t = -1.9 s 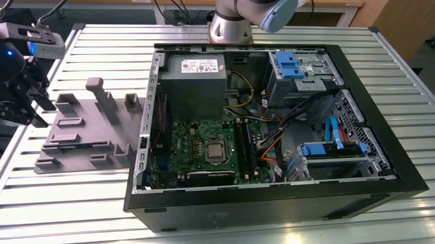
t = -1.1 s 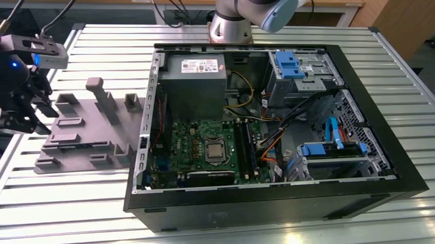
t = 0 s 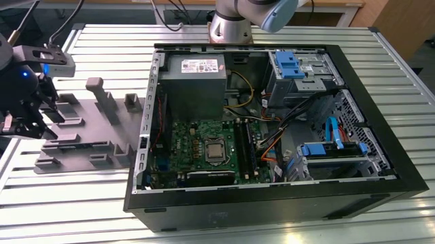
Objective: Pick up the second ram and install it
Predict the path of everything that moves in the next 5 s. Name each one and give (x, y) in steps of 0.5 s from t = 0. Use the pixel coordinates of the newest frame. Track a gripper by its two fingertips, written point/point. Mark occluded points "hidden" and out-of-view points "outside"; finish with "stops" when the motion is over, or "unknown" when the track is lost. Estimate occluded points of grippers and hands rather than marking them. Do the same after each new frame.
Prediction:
gripper: (59, 124)/(52, 139) (61, 126)/(55, 142) (64, 129)/(58, 144) (66, 131)/(61, 147) (69, 133)/(63, 149) (70, 135)/(65, 150) (72, 137)/(67, 152) (73, 138)/(68, 153) (73, 140)/(69, 151) stops

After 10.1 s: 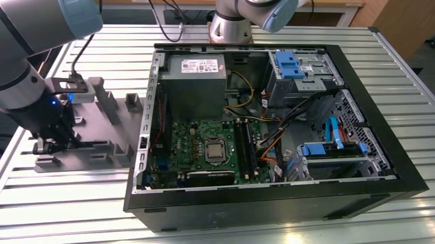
RAM stick: (75, 145) (72, 143) (69, 141) (68, 139) (67, 138) (66, 136) (65, 135) stops
gripper: (74, 146)/(74, 148) (73, 144)/(72, 146) (70, 142)/(69, 143) (66, 138)/(66, 140) (66, 137)/(65, 139) (66, 137)/(65, 139) stops

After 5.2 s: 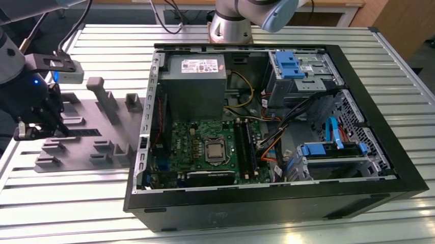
RAM stick: (62, 134) (61, 133) (61, 132) (61, 131) (60, 130) (59, 129) (58, 129) (57, 128) (56, 127) stops
gripper: (63, 135)/(63, 136) (63, 134)/(62, 136) (62, 134)/(61, 135) (62, 133)/(61, 135) (61, 132)/(60, 134) (60, 132)/(60, 133) (59, 131)/(59, 132) (58, 130)/(58, 131) (57, 129)/(57, 130) stops

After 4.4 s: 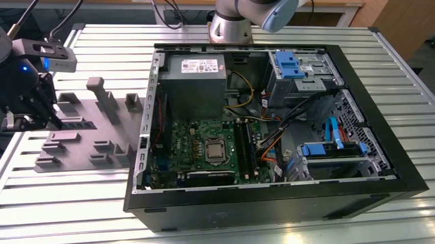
RAM stick: (55, 126) (54, 125) (53, 123) (52, 121) (50, 119) (48, 117) (46, 115) (44, 113) (43, 111) (41, 109) (39, 106)
gripper: (56, 128)/(56, 129) (55, 126)/(55, 128) (54, 125)/(53, 127) (52, 123)/(52, 125) (51, 122)/(50, 123) (48, 119)/(48, 121) (46, 117)/(45, 118) (44, 114)/(43, 116) (41, 112)/(41, 114) (39, 110)/(39, 112) (38, 108)/(37, 110)

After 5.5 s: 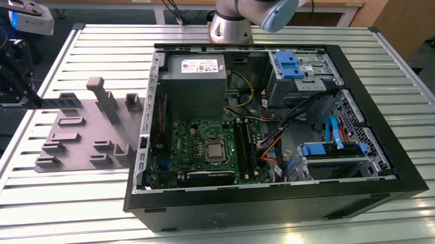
RAM stick: (37, 104) (35, 102) (33, 100) (31, 98) (28, 95) (25, 91) (22, 88) (18, 85) (15, 82) (12, 78) (8, 74)
gripper: (36, 106)/(35, 108) (33, 104)/(33, 105) (31, 102)/(31, 104) (30, 100)/(29, 102) (27, 98)/(27, 99) (25, 95)/(24, 96) (21, 91)/(20, 93) (18, 88)/(17, 90) (15, 85)/(14, 87) (12, 81)/(11, 83) (8, 77)/(7, 79)

